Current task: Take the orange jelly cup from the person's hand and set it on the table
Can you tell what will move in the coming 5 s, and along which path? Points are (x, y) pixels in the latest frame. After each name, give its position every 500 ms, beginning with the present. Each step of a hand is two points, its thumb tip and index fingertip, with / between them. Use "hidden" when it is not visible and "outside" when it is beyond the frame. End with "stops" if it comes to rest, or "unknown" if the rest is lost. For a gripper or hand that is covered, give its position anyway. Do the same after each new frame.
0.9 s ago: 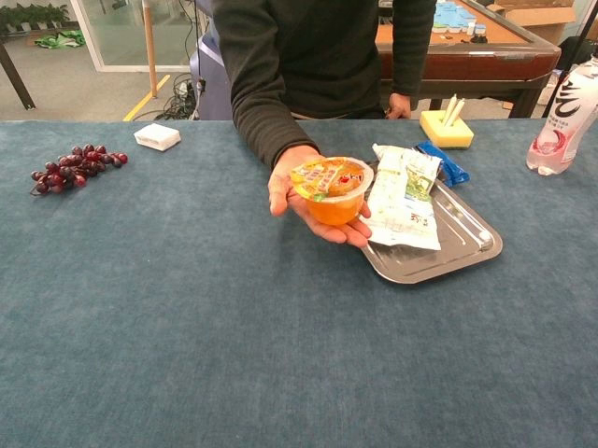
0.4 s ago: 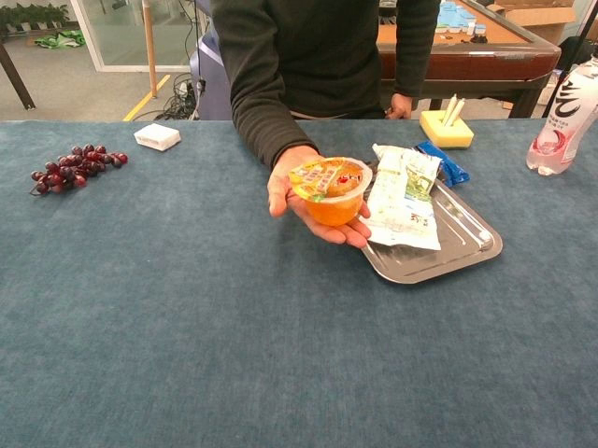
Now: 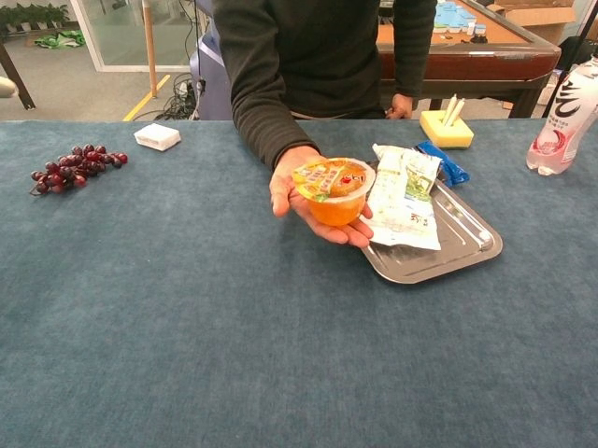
orange jelly cup: (334, 191) (335, 192) (333, 192) (332, 192) (333, 191) (328, 191) (257, 143) (184, 167) (190, 214) (198, 217) (198, 217)
white five-fingered robot hand: (0, 182)/(16, 91) (132, 175)/(201, 81) (230, 199)/(310, 123) (290, 211)/(375, 146) (318, 222)/(397, 165) (322, 222)/(371, 187) (254, 175)/(298, 139) (181, 198)/(222, 164) (180, 237)/(235, 190) (144, 199)/(195, 128) (0, 154)/(26, 73)
human hand on the left: (279, 214)/(345, 241) (290, 219)/(346, 241) (295, 222)/(344, 242) (295, 224)/(345, 242) (294, 225)/(346, 243) (288, 225)/(339, 244) (287, 221)/(340, 234) (294, 219)/(347, 226) (294, 220)/(347, 224) stops

